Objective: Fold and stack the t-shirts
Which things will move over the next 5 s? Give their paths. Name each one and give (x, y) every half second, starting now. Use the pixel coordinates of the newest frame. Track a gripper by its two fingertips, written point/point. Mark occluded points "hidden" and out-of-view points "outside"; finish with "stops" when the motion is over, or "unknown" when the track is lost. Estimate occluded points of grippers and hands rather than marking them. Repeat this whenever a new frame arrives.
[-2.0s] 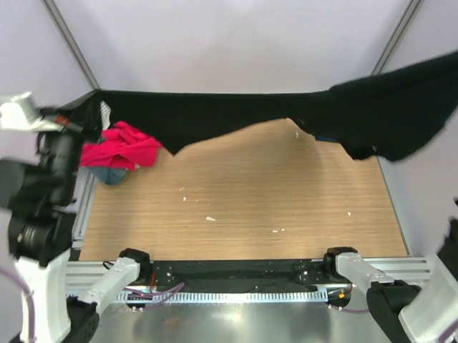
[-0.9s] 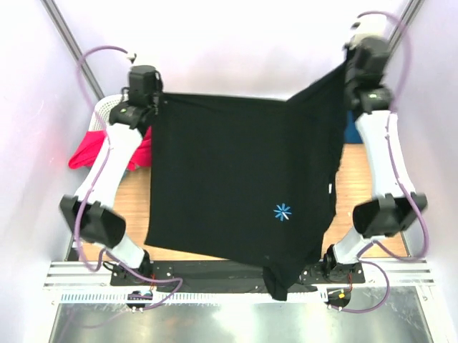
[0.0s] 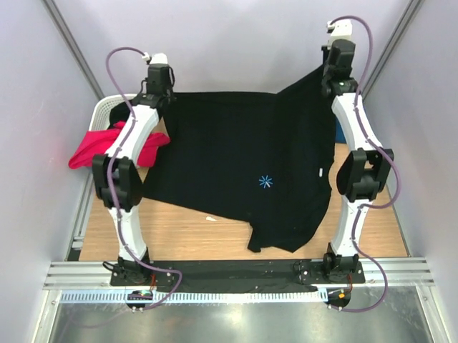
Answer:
black t-shirt with blue star: (248, 160) (259, 139) (262, 143) (279, 146) (258, 218) (256, 191) (248, 190) (246, 186) (246, 185) (246, 186) (246, 188)
robot's left gripper: (164, 94)/(164, 94) (150, 88)/(150, 88) (149, 90)/(149, 89) (66, 120)/(66, 120) (10, 118)/(10, 118) (134, 110)/(134, 110) (158, 118)/(158, 118) (170, 99)/(170, 99) (170, 103)/(171, 103) (173, 106)/(173, 106) (172, 116)/(172, 116)
robot's right gripper: (337, 55)/(337, 55) (359, 42)/(360, 42) (375, 53)/(375, 53) outside outside (383, 64)/(383, 64) (346, 97)/(346, 97) (336, 83)/(336, 83) (330, 83)/(330, 83) (332, 86)/(332, 86) (335, 97)/(335, 97)

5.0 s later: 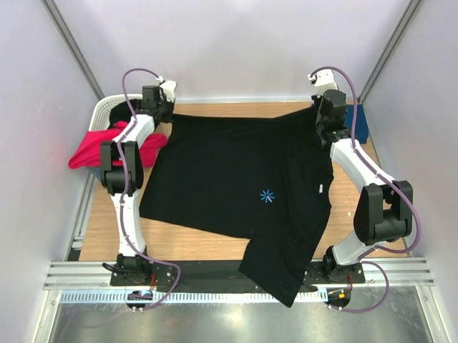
black t-shirt with blue star: (246, 189) (246, 194) (246, 199) stops
robot's left gripper: (172, 115)/(172, 115) (167, 112)/(167, 113) (163, 130)/(163, 130) (161, 136)/(161, 136) (161, 140)/(161, 141) (161, 148)/(161, 148) (160, 148)/(161, 148) (160, 149)/(160, 149) (159, 149)/(160, 149) (152, 128)/(173, 140) (185, 121)/(200, 121)
robot's right gripper: (335, 98)/(335, 98) (333, 108)/(333, 108) (332, 133)/(332, 133) (321, 153)/(321, 153) (319, 162)/(319, 162) (315, 171)/(315, 171) (312, 179)/(312, 179) (314, 175)/(314, 175) (303, 182)/(312, 180) (298, 171)/(325, 170) (297, 164)/(316, 171)

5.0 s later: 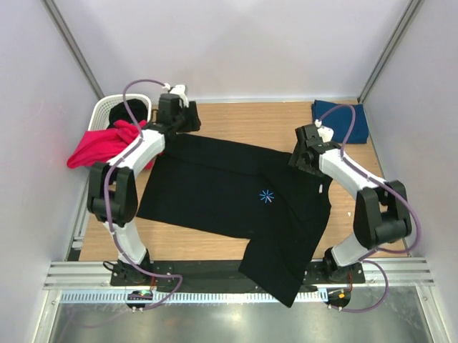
black t-shirt with blue star: (245, 202) (246, 202) (256, 189) (257, 184) stops
white laundry basket: (119, 131) (119, 131) (119, 131) (119, 131) (119, 131) (119, 131) (116, 130) (110, 128) stops
red t-shirt: (117, 146) (117, 146) (117, 146) (117, 146) (117, 146) (116, 146) (112, 145) (106, 141) (105, 141) (101, 141) (98, 143)
grey-blue t-shirt: (111, 169) (111, 169) (111, 169) (111, 169) (111, 169) (111, 169) hidden hidden hidden hidden (104, 159)
plain black garment: (129, 114) (129, 114) (129, 114) (129, 114) (129, 114) (129, 114) (125, 113) (120, 111) stops
robot's left gripper: (188, 124)/(200, 123) (188, 143)/(193, 141) (186, 137)/(189, 135) (181, 139)/(193, 133) (182, 131)/(201, 125) (172, 155)/(188, 149) (141, 155)/(157, 145) (134, 142)/(148, 134) (142, 144)/(143, 144) (134, 121)/(135, 121) (90, 109)/(90, 109)
robot's right gripper: (298, 165)/(316, 172) (308, 164)/(319, 169) (312, 142)/(321, 147) (305, 138)/(318, 142) (306, 133)/(320, 137) (297, 146)/(308, 149) (295, 151)/(305, 155) (294, 153)/(305, 157) (295, 154)/(306, 157) stops

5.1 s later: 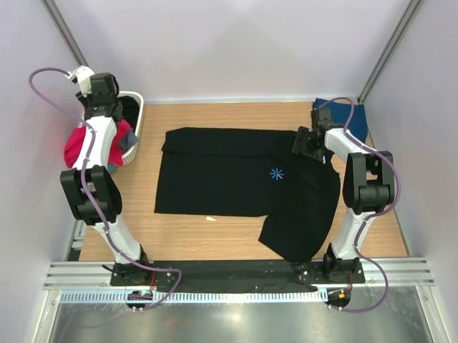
robot's left gripper: (91, 111)/(97, 107) (95, 122)/(118, 110) (193, 110)/(218, 108) (213, 141)/(236, 140) (205, 147)/(229, 147) (204, 150)/(228, 150) (202, 152)/(226, 151) (198, 158)/(222, 158) (198, 167)/(221, 165) (186, 175)/(207, 166) (181, 186)/(200, 175)
robot's right gripper: (293, 155)/(307, 160) (294, 147)/(312, 152) (298, 144)/(314, 152) (294, 151)/(306, 157) (291, 145)/(302, 149) (291, 149)/(294, 151) (290, 152)/(291, 152) (275, 168)/(276, 169) (280, 162)/(297, 167) (303, 167)/(318, 175) (311, 175)/(325, 184)

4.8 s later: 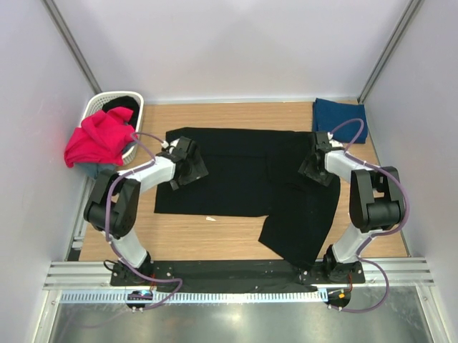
black t-shirt with blue star: (258, 183) (257, 185) (257, 185) (257, 185) (257, 185) (257, 185) (257, 185) (250, 184) (240, 180) (240, 174) (240, 174)
robot's left gripper: (184, 185)/(204, 175) (177, 188)/(195, 175) (166, 184)/(188, 172) (144, 218)/(157, 202) (148, 210)/(160, 196) (164, 139)/(178, 129) (176, 145)/(188, 137) (166, 145)/(178, 136) (154, 145)/(165, 136) (159, 137)/(170, 129) (153, 118)/(173, 108)
robot's right gripper: (306, 176)/(321, 184) (316, 175)/(330, 184) (320, 167)/(340, 182) (314, 193)/(334, 211) (317, 184)/(338, 201) (301, 128)/(317, 139) (290, 138)/(306, 147) (280, 138)/(297, 146) (268, 130)/(285, 137) (273, 125)/(289, 132) (275, 113)/(296, 121)

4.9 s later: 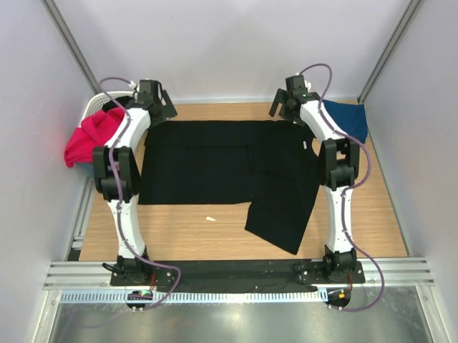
robot's left gripper: (154, 125)/(173, 115) (144, 166)/(164, 153) (135, 215)/(146, 200) (135, 207)/(142, 196) (137, 204)/(140, 199) (137, 202)/(137, 202) stops
robot's right gripper: (273, 116)/(293, 123) (298, 155)/(321, 167) (297, 195)/(319, 209) (299, 196)/(320, 209) (297, 211)/(318, 223) (291, 222)/(313, 235) (289, 230)/(313, 241) (290, 244)/(308, 254) (290, 245)/(301, 251) (293, 250)/(297, 252) (288, 226)/(288, 226)

